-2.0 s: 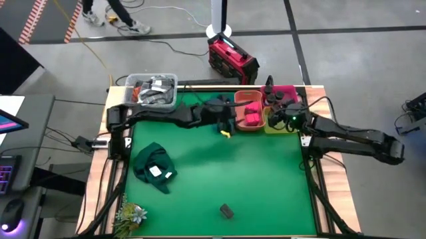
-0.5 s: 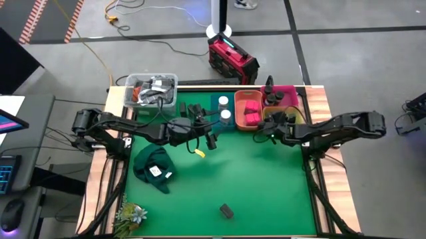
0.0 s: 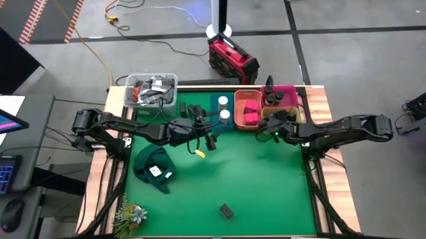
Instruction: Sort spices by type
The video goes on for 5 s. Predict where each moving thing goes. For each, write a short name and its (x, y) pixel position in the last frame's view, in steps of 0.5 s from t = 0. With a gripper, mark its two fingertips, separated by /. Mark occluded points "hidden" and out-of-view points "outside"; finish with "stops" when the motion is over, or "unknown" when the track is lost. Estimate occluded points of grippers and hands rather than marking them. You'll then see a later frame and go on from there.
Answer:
black spice box: (226, 211) (226, 211) (226, 211) (226, 211) (226, 211) (227, 211) (227, 211) (230, 200) (236, 181) (241, 162) (242, 152)
robot's left gripper: (221, 113)/(226, 127) (207, 111)/(213, 125) (196, 109)/(199, 122) (213, 161)/(208, 174) (224, 192)/(217, 205) (228, 201)/(219, 213) (232, 203)/(224, 214) (232, 202)/(227, 210) (236, 193)/(233, 199) (240, 156)/(239, 162) (240, 147)/(240, 152)
robot's right gripper: (263, 114)/(274, 111) (265, 109)/(277, 103) (258, 116)/(269, 106) (263, 111)/(274, 102) (262, 114)/(272, 105) (262, 114)/(272, 105) (262, 115)/(272, 105) (260, 116)/(271, 106) (259, 119)/(268, 109) (257, 143)/(260, 131) (249, 152)/(252, 140)

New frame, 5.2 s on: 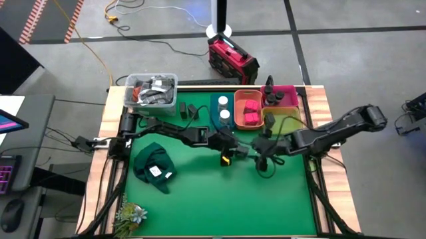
black spice box: (242, 151) (242, 151) (242, 151) (242, 153) (243, 153) (243, 154) (246, 154) (256, 152) (272, 137) (272, 122) (273, 121)
robot's left gripper: (240, 147)/(240, 152) (240, 147)/(240, 153) (240, 148)/(240, 154) (240, 148)/(240, 157) (237, 151)/(236, 161) (227, 159)/(225, 169) (210, 165)/(209, 175) (225, 169)/(223, 179) (231, 168)/(230, 178) (230, 168)/(229, 178) (230, 164)/(230, 175)
robot's right gripper: (247, 156)/(250, 143) (245, 160)/(247, 147) (242, 158)/(244, 147) (242, 156)/(243, 150) (243, 156)/(244, 150) (243, 156)/(244, 149) (246, 156)/(247, 149) (253, 153)/(254, 146) (270, 137)/(274, 131) (284, 123)/(289, 118) (279, 112)/(285, 108)

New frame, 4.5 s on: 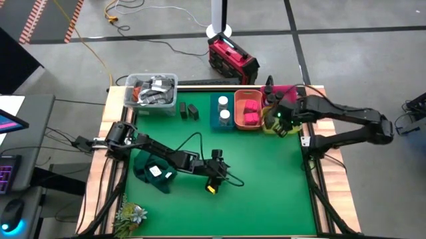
robot's left gripper: (230, 168)/(229, 178) (230, 164)/(230, 175) (229, 164)/(229, 175) (227, 158)/(227, 168) (214, 129)/(216, 139) (197, 109)/(199, 118) (198, 105)/(198, 114) (199, 109)/(196, 117) (196, 109)/(192, 117) (194, 108)/(189, 115) (190, 113)/(187, 116)
robot's right gripper: (284, 123)/(289, 118) (279, 112)/(285, 108) (275, 119)/(280, 115) (274, 119)/(283, 114) (272, 109)/(280, 103) (258, 119)/(264, 109) (258, 117)/(264, 108) (256, 119)/(261, 110) stops

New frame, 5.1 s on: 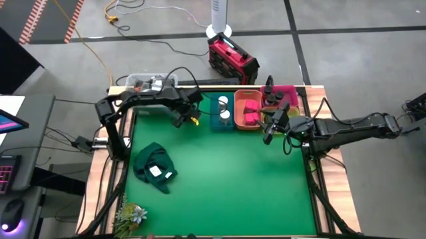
black spice box: (194, 114) (198, 118) (212, 142) (222, 162) (223, 164) (223, 166) (223, 166) (223, 166) (223, 166) (227, 164) (235, 160)
robot's left gripper: (191, 113)/(188, 117) (193, 119)/(191, 123) (209, 148)/(208, 153) (219, 162)/(218, 167) (225, 161)/(224, 170) (219, 157)/(216, 168) (214, 149)/(212, 161) (198, 143)/(199, 155) (193, 143)/(195, 154) stops
robot's right gripper: (254, 120)/(260, 111) (254, 126)/(259, 116) (251, 145)/(253, 135) (255, 167)/(257, 155) (253, 172)/(255, 161) (244, 173)/(247, 162) (229, 171)/(232, 160) (222, 171)/(224, 158) (220, 170)/(221, 158) (221, 172)/(221, 160) (227, 170)/(227, 161)

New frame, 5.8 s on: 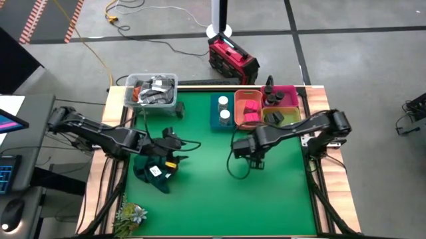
black spice box: (248, 153) hidden (281, 118) (283, 118) (284, 118) (285, 119) hidden hidden hidden hidden hidden
robot's left gripper: (187, 145)/(189, 156) (185, 147)/(187, 158) (186, 147)/(187, 158) (185, 147)/(187, 158) (185, 147)/(187, 158) (185, 147)/(187, 158) (183, 125)/(188, 134) (187, 114)/(190, 124) (193, 110)/(191, 120) (186, 96)/(189, 106) (182, 109)/(183, 119)
robot's right gripper: (256, 152)/(257, 146) (276, 125)/(280, 119) (286, 113)/(292, 109) (283, 119)/(288, 115) (280, 119)/(288, 114) (280, 114)/(288, 109) (260, 118)/(266, 111) (241, 123)/(246, 114) (248, 122)/(254, 114) stops

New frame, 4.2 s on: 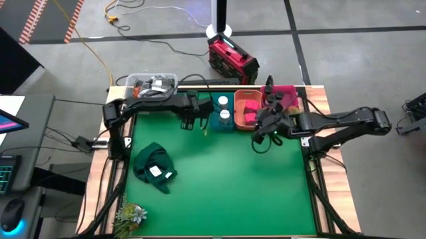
robot's left gripper: (192, 104)/(190, 114) (182, 102)/(185, 111) (182, 115)/(183, 125) (187, 104)/(187, 114) (185, 103)/(186, 113) (183, 105)/(182, 115) (181, 110)/(179, 120) (182, 112)/(181, 122) (186, 105)/(185, 115) (188, 89)/(188, 99) (182, 89)/(182, 99)

